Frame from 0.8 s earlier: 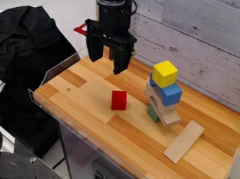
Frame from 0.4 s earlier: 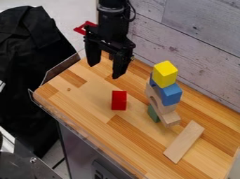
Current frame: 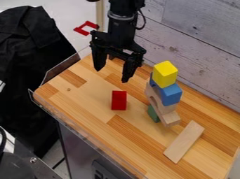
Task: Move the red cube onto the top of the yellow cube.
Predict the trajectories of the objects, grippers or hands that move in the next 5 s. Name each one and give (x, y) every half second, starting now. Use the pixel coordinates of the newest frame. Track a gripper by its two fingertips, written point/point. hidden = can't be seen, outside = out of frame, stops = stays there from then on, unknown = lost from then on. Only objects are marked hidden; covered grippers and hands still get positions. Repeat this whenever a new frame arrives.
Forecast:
red cube: (119, 100) (119, 100) (119, 100) (119, 100) (119, 100) (119, 100) (119, 100) (115, 99) (108, 86) (123, 65) (138, 44)
black gripper: (99, 69)/(126, 80) (101, 78)/(130, 86) (102, 87)/(132, 92) (104, 95)/(134, 99) (103, 99)/(133, 103) (102, 100)/(131, 104) (101, 102)/(129, 105) (104, 102)/(125, 104) (97, 87)/(118, 89) (112, 64)/(131, 69) (127, 41)/(145, 48)

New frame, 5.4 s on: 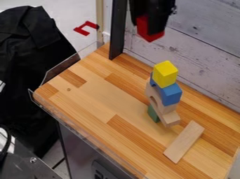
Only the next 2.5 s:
red cube: (150, 28) (159, 37) (166, 45) (171, 53) (170, 59) (169, 61)
black gripper: (140, 22)/(156, 32) (149, 32)/(164, 42) (156, 39)/(171, 50) (160, 46)/(176, 58) (159, 53)/(175, 64) (157, 55)/(176, 68)

